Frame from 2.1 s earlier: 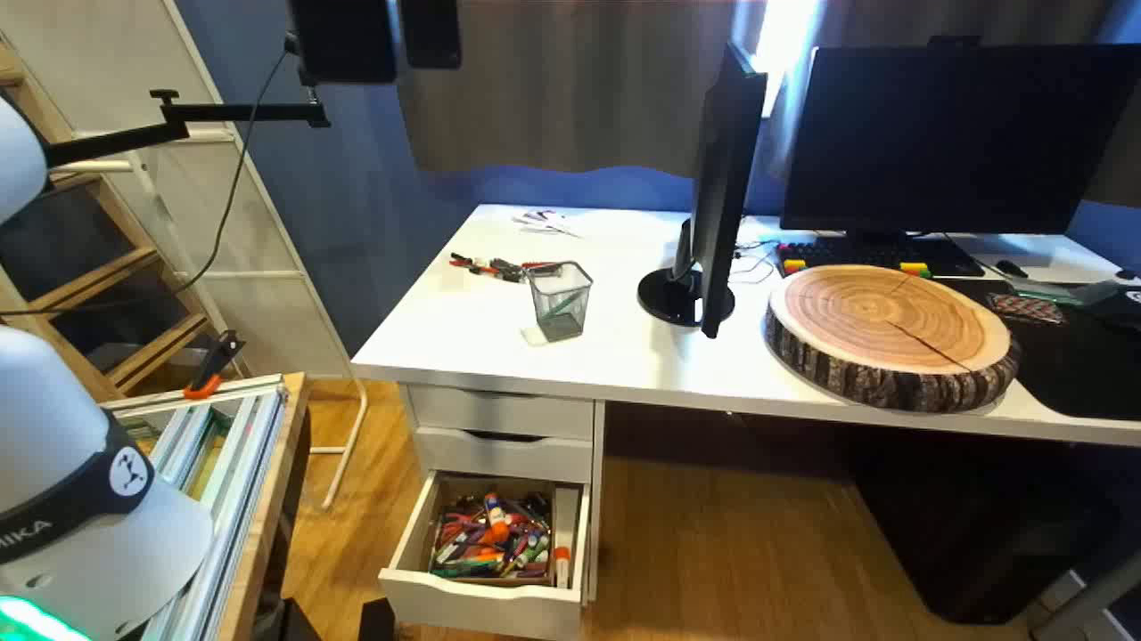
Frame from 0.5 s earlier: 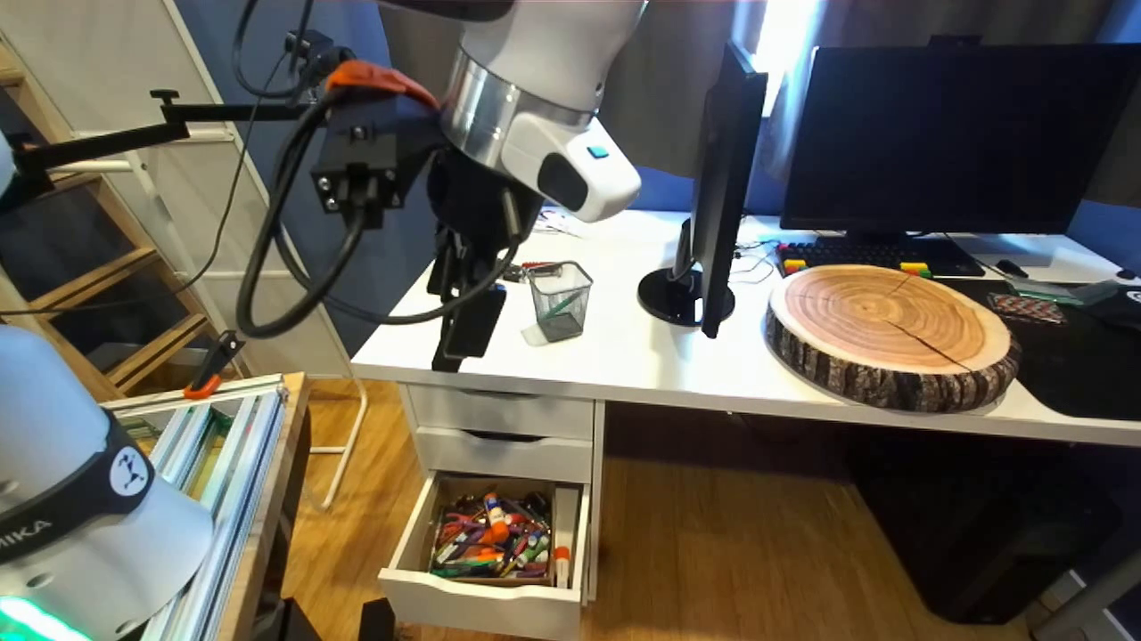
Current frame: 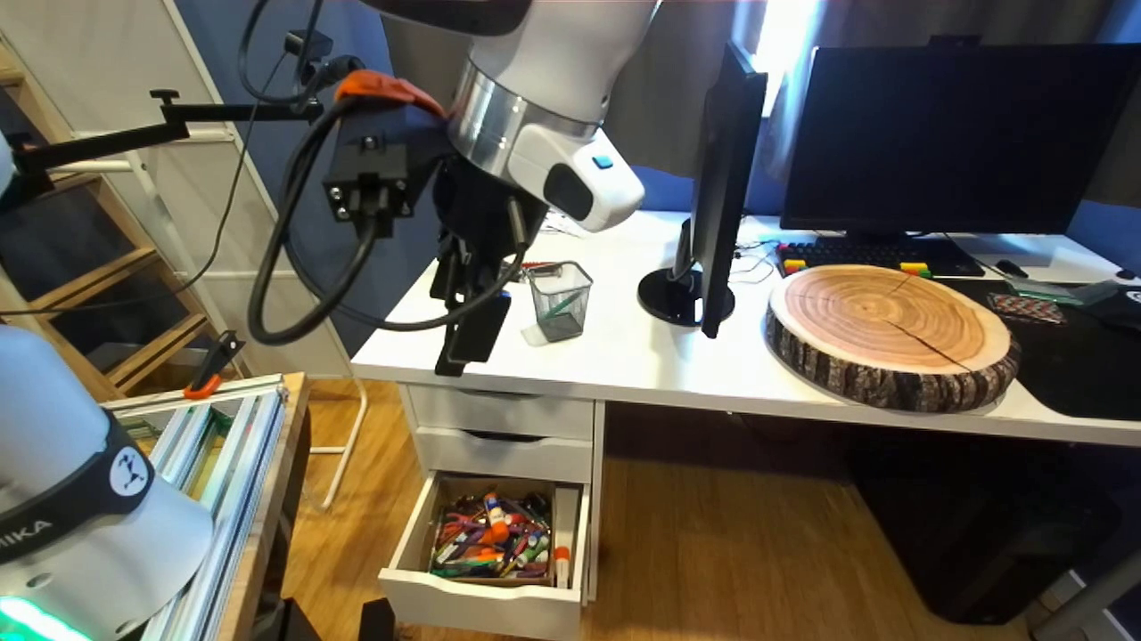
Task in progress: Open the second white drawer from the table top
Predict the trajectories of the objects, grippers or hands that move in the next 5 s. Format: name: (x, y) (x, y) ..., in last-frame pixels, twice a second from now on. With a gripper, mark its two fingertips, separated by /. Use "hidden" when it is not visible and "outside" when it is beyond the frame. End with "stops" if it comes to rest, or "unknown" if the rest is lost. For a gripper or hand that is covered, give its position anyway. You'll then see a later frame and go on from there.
gripper: (450, 373)/(444, 304) (461, 384)/(443, 314) (449, 415)/(429, 351) (449, 422)/(431, 361) (452, 432)/(435, 372) (470, 446)/(455, 391) (504, 466)/(494, 413) (509, 473)/(499, 421) (512, 479)/(503, 427) (506, 484)/(498, 434) (513, 490)/(508, 441)

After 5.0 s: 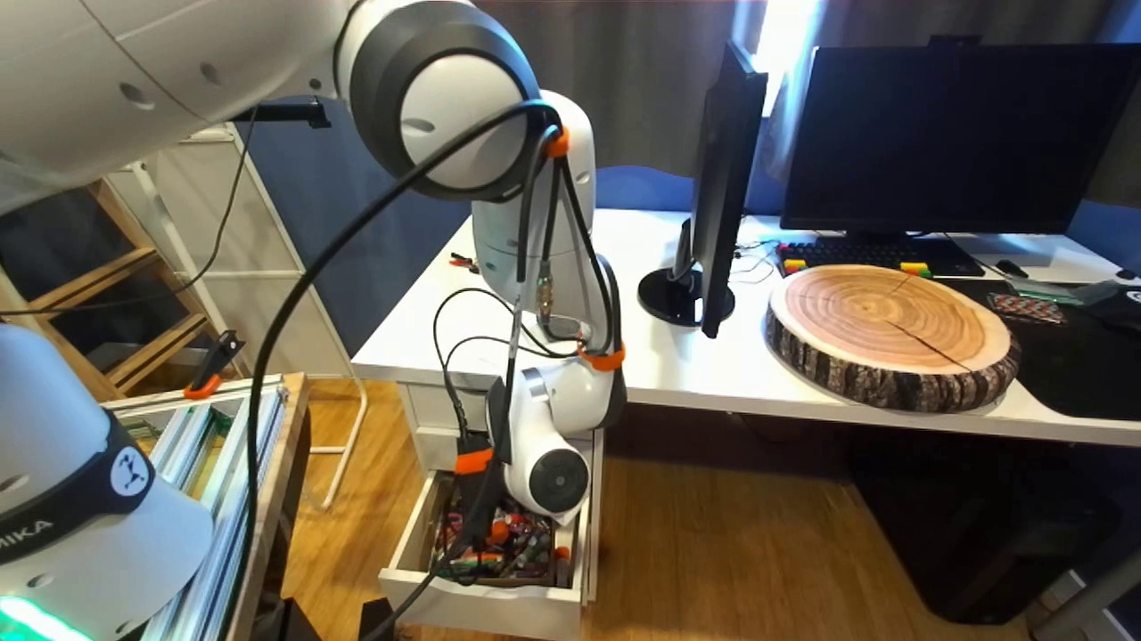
white drawer with calculator inside: (505, 454) (505, 454) (505, 454) (505, 454) (505, 454) (504, 455) (502, 463) (496, 479) stops
gripper: (513, 490)/(508, 441) (514, 494)/(513, 445) (520, 490)/(521, 443) (520, 492)/(523, 444) (520, 492)/(523, 445) (519, 496)/(523, 448) (514, 516)/(519, 465) (505, 549)/(512, 494) (520, 533)/(520, 478) (495, 503)/(489, 447) (483, 469)/(464, 417)

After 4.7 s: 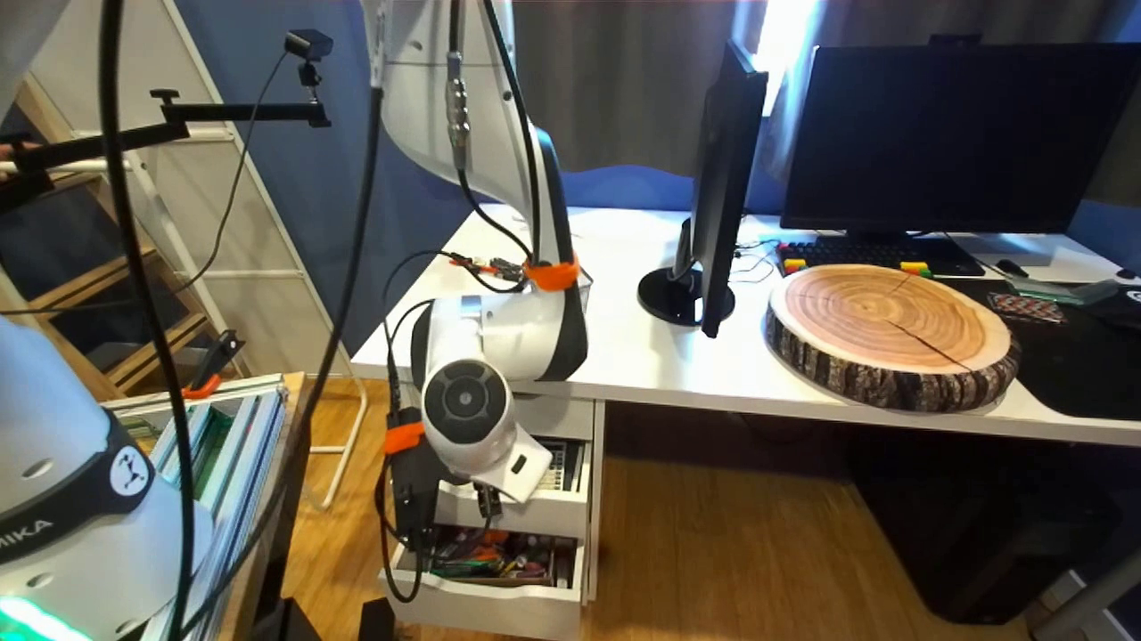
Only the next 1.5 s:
gripper: (487, 496)/(477, 439) (481, 457)/(458, 407) (458, 430)/(430, 383) (444, 407)/(413, 366)

